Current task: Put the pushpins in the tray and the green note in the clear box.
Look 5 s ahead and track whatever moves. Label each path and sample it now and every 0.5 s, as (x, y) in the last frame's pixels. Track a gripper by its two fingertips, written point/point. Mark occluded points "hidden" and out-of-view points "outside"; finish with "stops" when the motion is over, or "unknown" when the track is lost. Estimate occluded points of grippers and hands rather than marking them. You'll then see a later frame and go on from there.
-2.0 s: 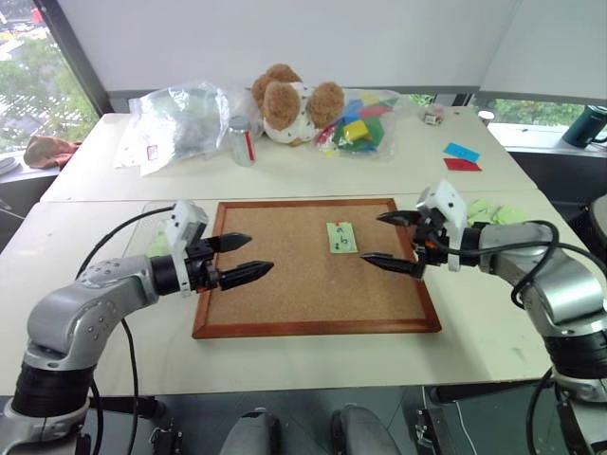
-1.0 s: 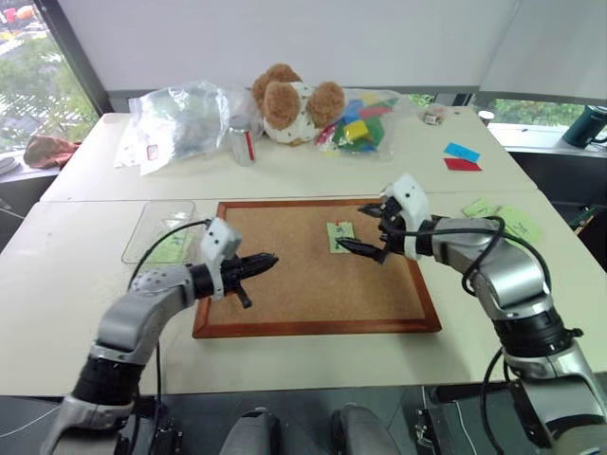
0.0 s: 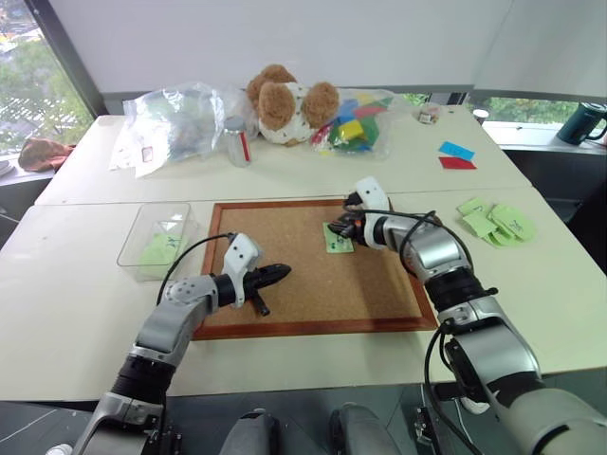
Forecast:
red pushpin: (334, 224) (365, 223) (404, 222) (424, 225) hidden hidden hidden (429, 229) hidden hidden hidden
green pushpin: (342, 243) (342, 243) (342, 243) (342, 243) (342, 243) (342, 243) (342, 243) (342, 244) (365, 210) (408, 219) (419, 232)
right gripper: (331, 223)/(328, 227) (362, 221)/(359, 227) (401, 217)/(400, 226) (419, 216)/(415, 229) (406, 204)/(388, 223) (383, 210)/(359, 230) (363, 226)/(349, 238) (342, 242)/(340, 246) (365, 208)/(362, 211) (407, 216)/(405, 220) (412, 221)/(407, 234)

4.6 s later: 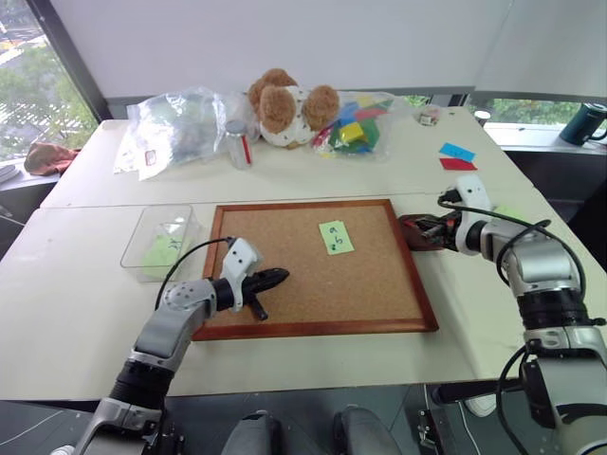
green note: (336, 238) (336, 238) (336, 238) (336, 238) (336, 238) (336, 238) (337, 238) (338, 238) (336, 238) (336, 237) (342, 209)
dark pushpin: (334, 246) (334, 246) (334, 246) (334, 246) (334, 246) (334, 246) (335, 246) (336, 246) (334, 246) (333, 246) (340, 218)
right gripper: (416, 221)/(414, 225) (409, 217)/(401, 232) (391, 206)/(368, 224) (373, 211)/(349, 228) (430, 207)/(403, 222) (443, 217)/(417, 231) (409, 206)/(384, 223) (353, 216)/(334, 236) (336, 236)/(322, 252) (333, 244)/(330, 246) (340, 215)/(338, 218)

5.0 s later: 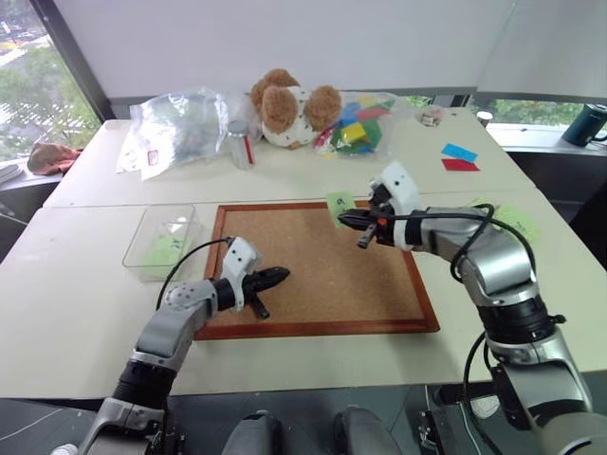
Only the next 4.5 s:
green note: (342, 209) (332, 221) (322, 234) (318, 229) (313, 229) (306, 226) (303, 229) (302, 228) (265, 194) (134, 183)
dark pushpin: (340, 218) (333, 230) (318, 241) (317, 240) (320, 225) (414, 200) (421, 227) hidden (429, 235) hidden
left gripper: (288, 269)/(290, 272) (304, 214)/(302, 221) (330, 210)/(323, 223) (327, 225)/(324, 228) (319, 227)/(317, 231) (315, 222)/(313, 226) (312, 224)/(310, 227) (310, 223)/(308, 227) (272, 188)/(270, 192) (137, 178)/(140, 181)
right gripper: (340, 215)/(338, 218) (332, 227)/(329, 231) (317, 238)/(315, 242) (316, 237)/(314, 241) (319, 222)/(317, 226) (414, 197)/(412, 200) (418, 223)/(424, 237) (431, 202)/(400, 220) (369, 187)/(350, 221) (322, 218)/(317, 262)

